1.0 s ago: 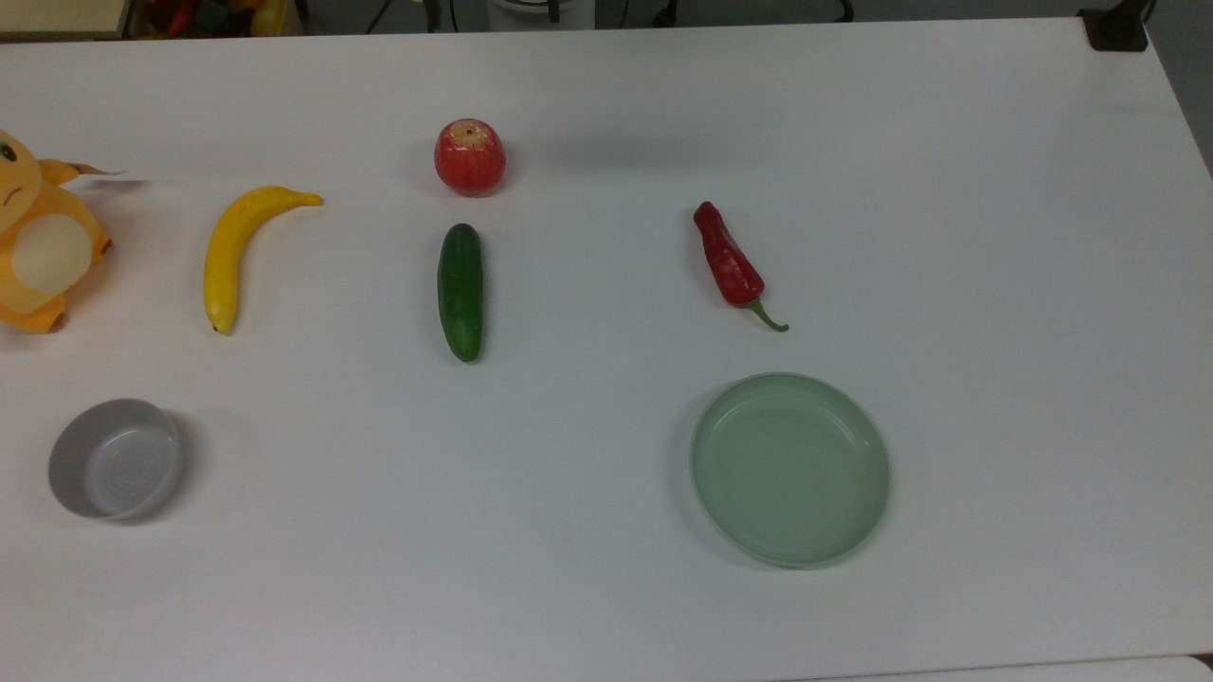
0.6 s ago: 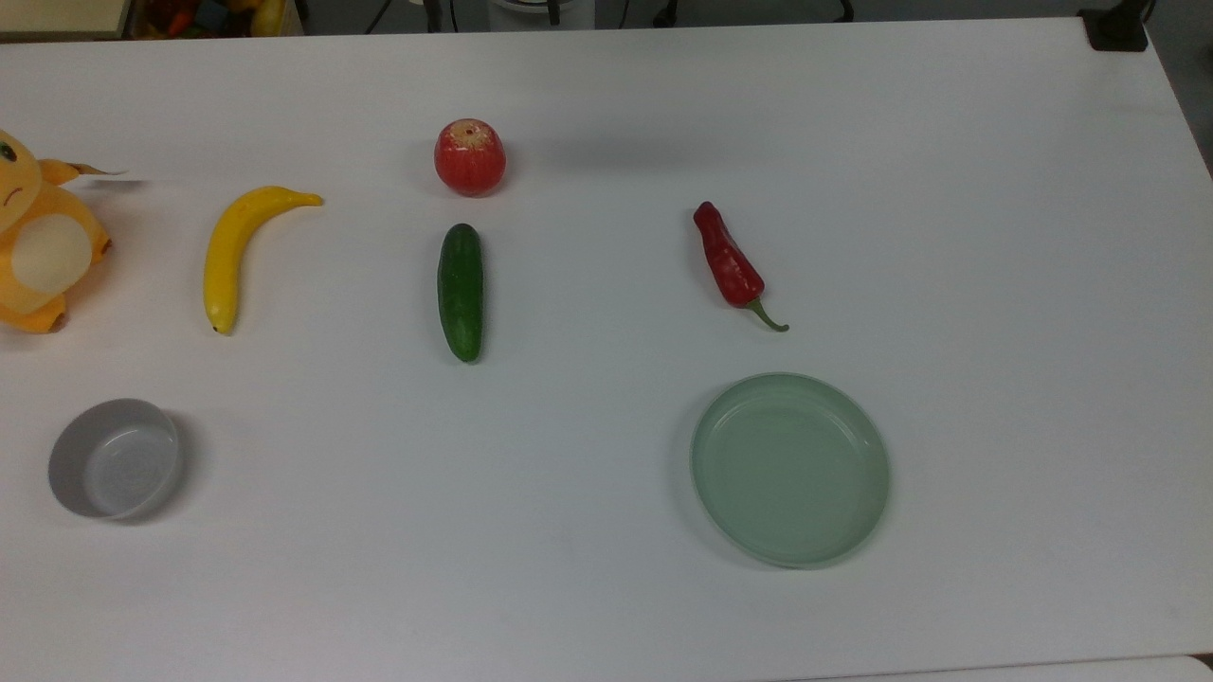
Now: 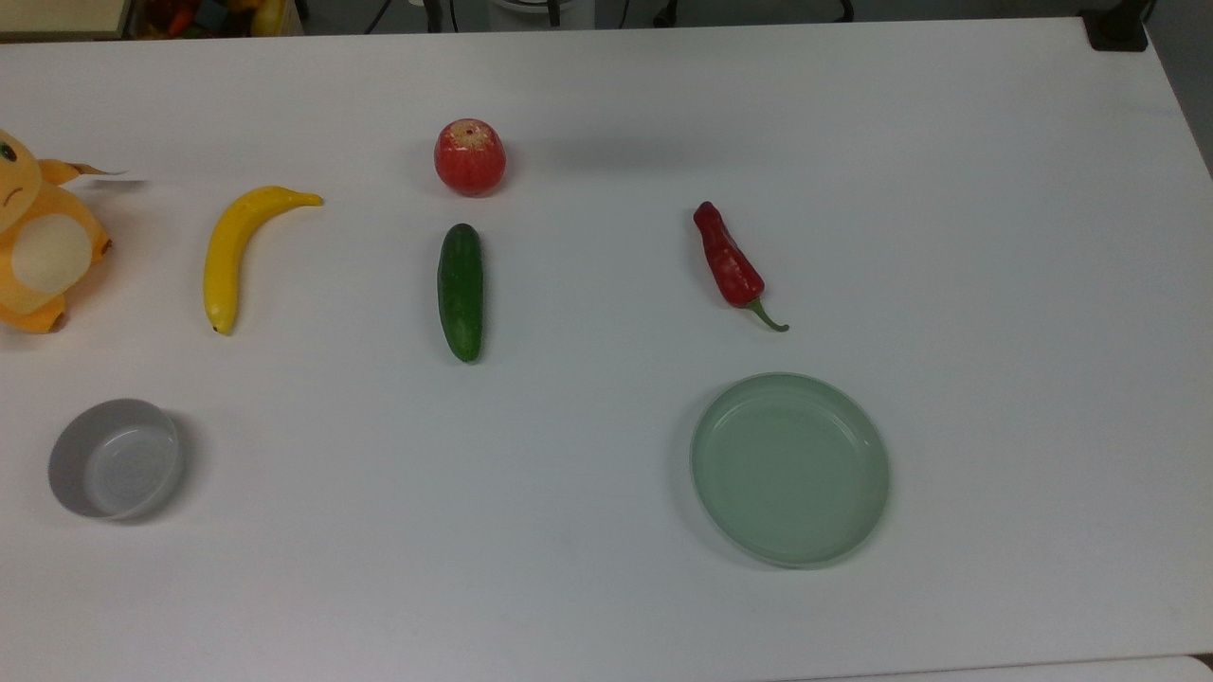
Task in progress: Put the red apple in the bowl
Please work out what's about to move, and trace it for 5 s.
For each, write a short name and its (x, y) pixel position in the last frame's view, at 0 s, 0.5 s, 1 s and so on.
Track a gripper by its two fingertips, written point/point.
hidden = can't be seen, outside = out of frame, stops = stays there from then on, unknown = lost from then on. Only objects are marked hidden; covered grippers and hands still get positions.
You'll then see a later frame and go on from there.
red apple: (470, 157) (470, 157) (470, 157) (470, 157) (470, 157) (470, 157) (470, 157) (464, 161) (407, 180) (297, 242) (174, 332)
black robot gripper: outside outside outside (421, 53)/(508, 51) (418, 110)/(503, 108) (428, 144)/(512, 142) (432, 160)/(506, 156) (427, 163)/(500, 159) (368, 175)/(448, 182) (259, 225)/(339, 252) (146, 307)/(216, 348)

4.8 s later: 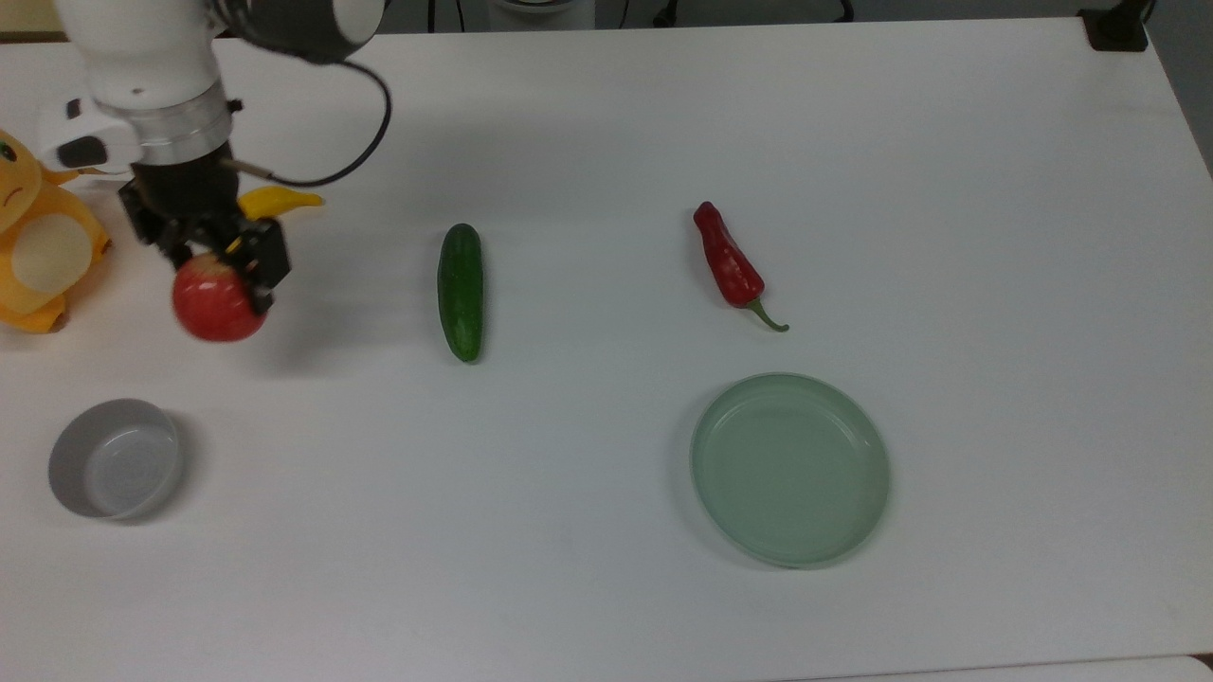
red apple: (218, 297) (113, 380) (88, 421) (91, 428) (99, 438) (116, 446) (117, 460) (110, 470) stops
black robot gripper: (184, 273)/(262, 311) (95, 352)/(154, 400) (74, 390)/(126, 444) (77, 396)/(128, 451) (85, 406)/(136, 461) (86, 412)/(145, 465) (66, 407)/(130, 459) (49, 341)/(116, 392) (123, 188)/(205, 227) outside outside

